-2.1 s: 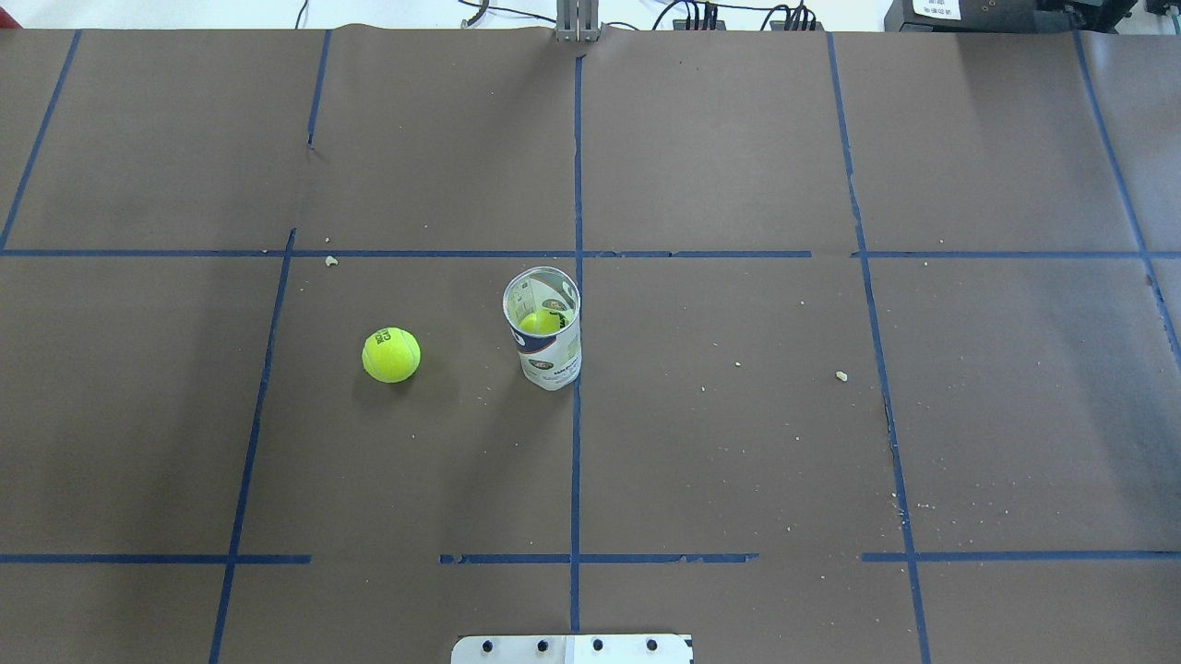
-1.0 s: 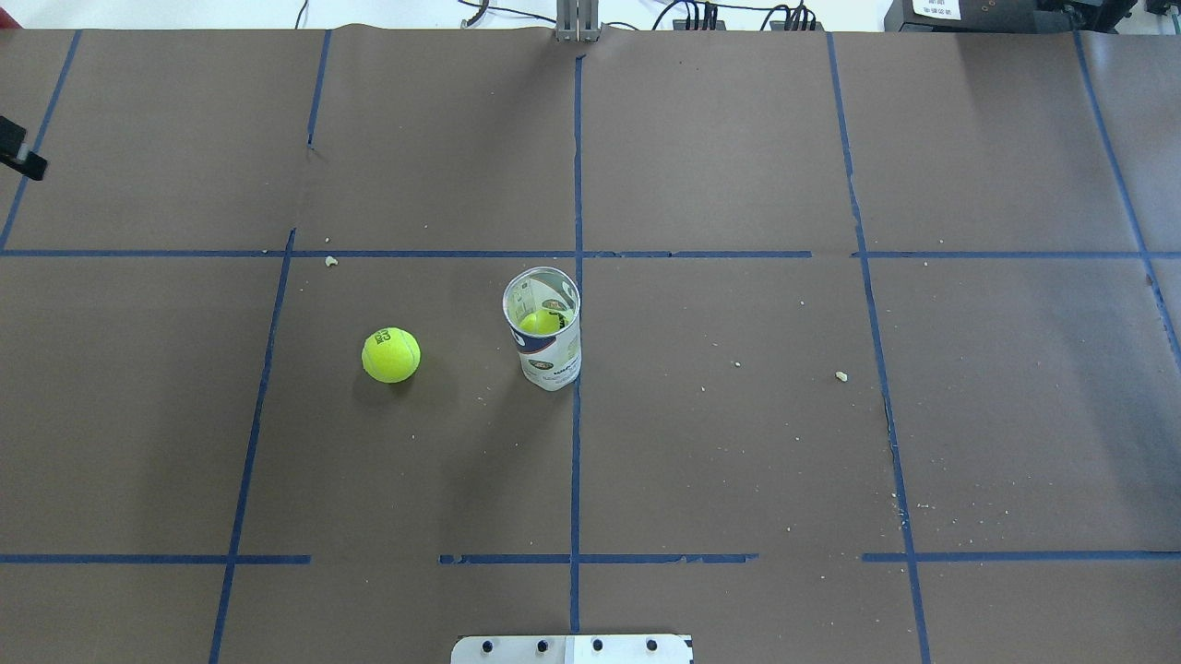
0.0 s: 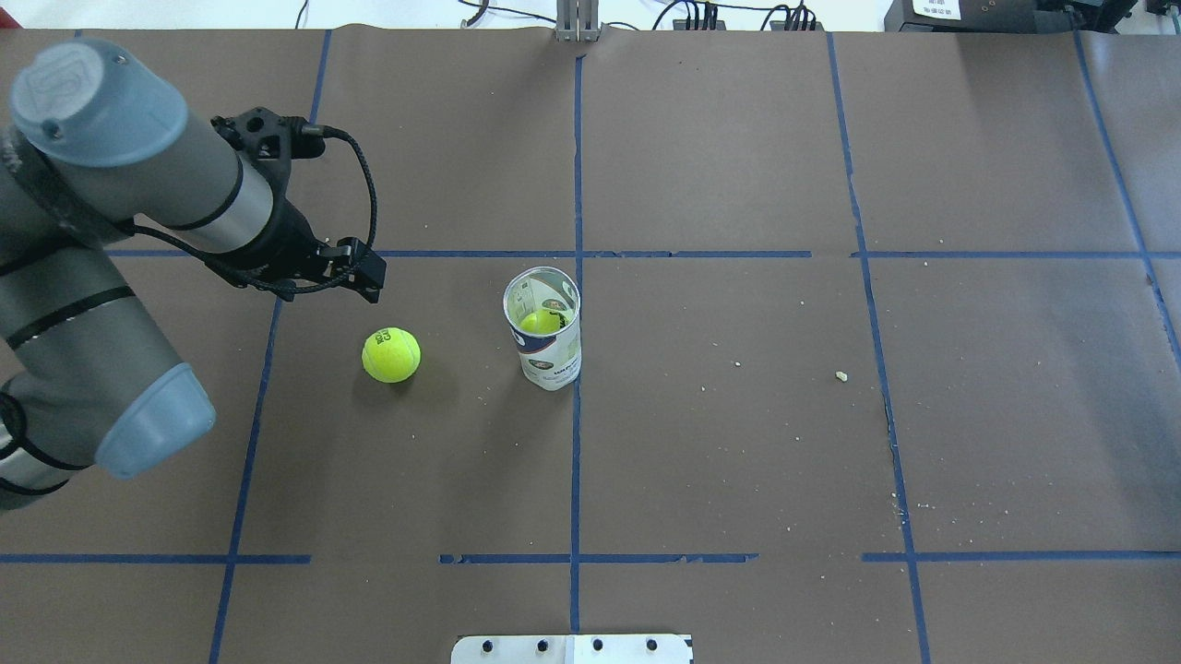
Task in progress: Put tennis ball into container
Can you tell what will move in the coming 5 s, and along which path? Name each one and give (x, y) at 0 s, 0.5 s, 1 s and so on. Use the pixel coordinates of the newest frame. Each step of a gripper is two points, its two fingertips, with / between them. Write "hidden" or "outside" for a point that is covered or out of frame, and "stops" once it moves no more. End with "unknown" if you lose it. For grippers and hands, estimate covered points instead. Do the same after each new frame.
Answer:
yellow tennis ball: (391, 354) (391, 354) (391, 354) (391, 354) (391, 354) (391, 354) (392, 354) (390, 348) (345, 267) (399, 242) (497, 243)
robot's left gripper: (295, 294)/(372, 296) (341, 341)/(411, 343) (355, 372)/(423, 373) (353, 375)/(420, 375) (353, 371)/(420, 370) (357, 363)/(423, 363) (361, 357)/(426, 356) (368, 347)/(418, 346) (324, 271)/(377, 269) (306, 222)/(373, 215) (460, 241)/(527, 225)

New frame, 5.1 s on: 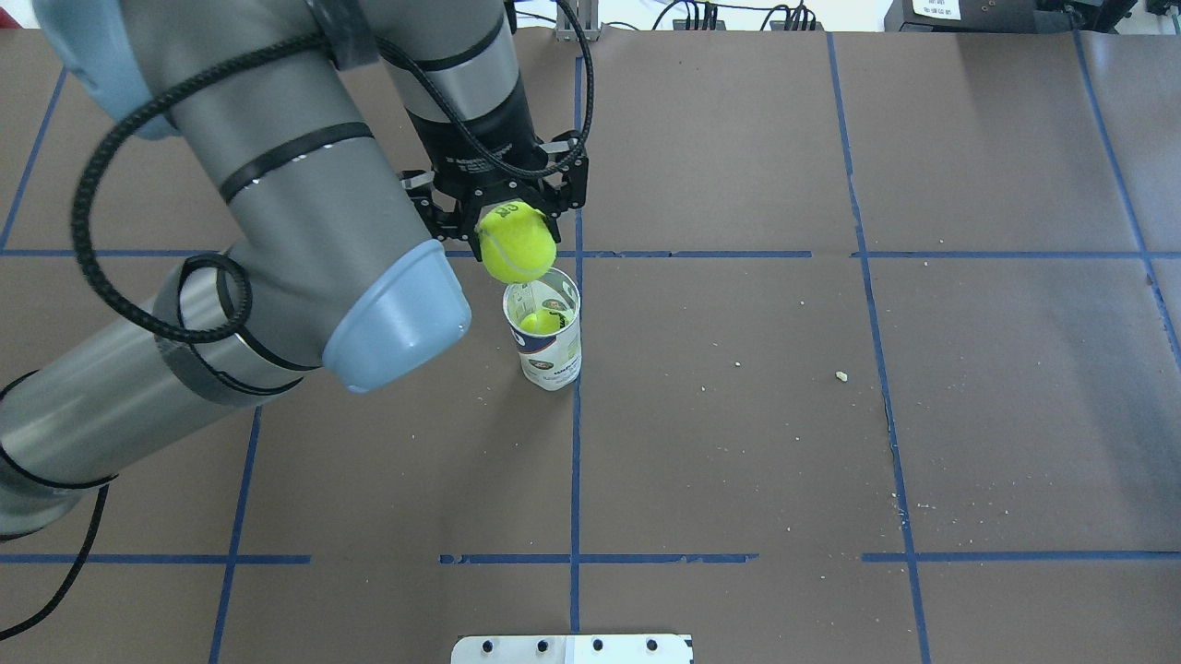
yellow tennis ball: (517, 243) (525, 265) (534, 286) (542, 307) stops
robot's left gripper: (484, 252)/(549, 237) (515, 279)/(577, 265) (506, 289)/(567, 276) (481, 291)/(572, 271) (391, 252)/(481, 245) (144, 147)/(230, 154) outside outside outside outside outside

